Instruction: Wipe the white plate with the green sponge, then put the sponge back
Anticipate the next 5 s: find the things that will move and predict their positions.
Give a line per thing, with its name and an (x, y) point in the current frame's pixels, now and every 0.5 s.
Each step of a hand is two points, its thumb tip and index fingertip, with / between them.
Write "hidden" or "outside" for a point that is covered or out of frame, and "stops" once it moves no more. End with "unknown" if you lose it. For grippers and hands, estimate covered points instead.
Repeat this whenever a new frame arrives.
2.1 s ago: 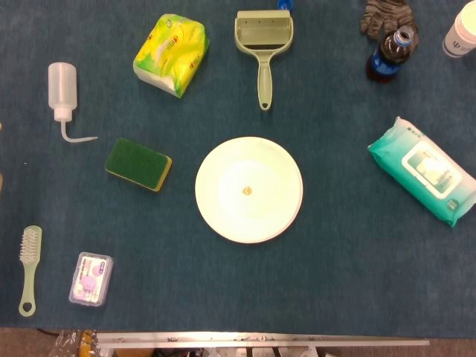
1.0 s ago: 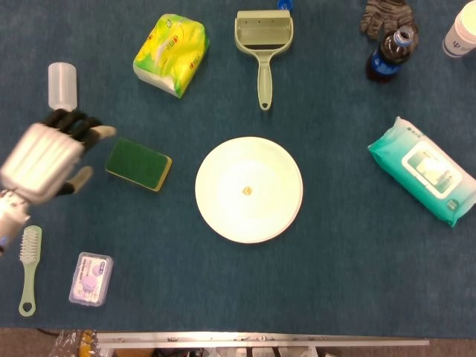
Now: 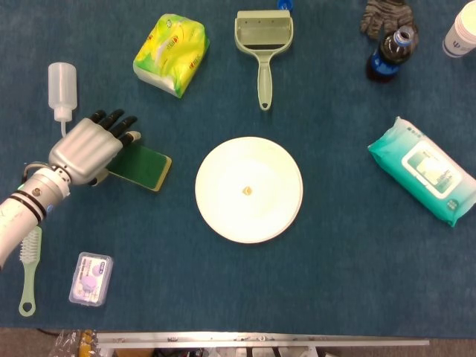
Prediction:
green and yellow sponge: (138, 164) (138, 165) (138, 167) (142, 166) (163, 170) (196, 178) (220, 187) (229, 189) (226, 182) (210, 167) (233, 184)
five-fingered robot hand: (107, 172)/(138, 136) (100, 176)/(131, 139) (109, 179)/(134, 143) (113, 177)/(138, 138) (134, 178)/(161, 142) (169, 185)/(195, 152) (195, 193)/(221, 161) (205, 196)/(231, 164) (203, 190)/(229, 159) (187, 176)/(213, 144) (211, 193)/(238, 161)

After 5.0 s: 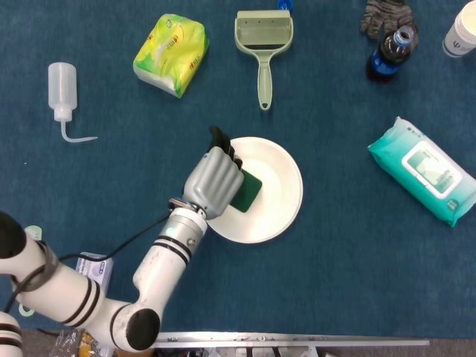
green and yellow sponge: (233, 184) (228, 181) (208, 166) (229, 179) (234, 182) (224, 174) (213, 164) (231, 174) (241, 177) (238, 170) (217, 157)
five-fingered robot hand: (211, 193)/(238, 161) (209, 191)/(239, 161) (190, 177)/(222, 147) (211, 190)/(243, 160) (216, 193)/(248, 162) (206, 185)/(237, 154) (194, 174)/(225, 142) (212, 184)/(243, 152) (222, 188)/(253, 155) (219, 181)/(248, 148) (198, 168)/(228, 135)

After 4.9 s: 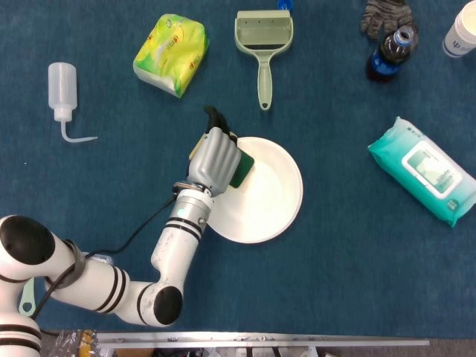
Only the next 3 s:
green and yellow sponge: (222, 160) (198, 146) (167, 140) (131, 148) (115, 167) stops
five-fingered robot hand: (203, 171)/(234, 138) (178, 157)/(208, 123) (144, 153)/(168, 113) (106, 164)/(123, 121) (91, 184)/(106, 141) (94, 171)/(106, 118) (35, 157)/(39, 108)

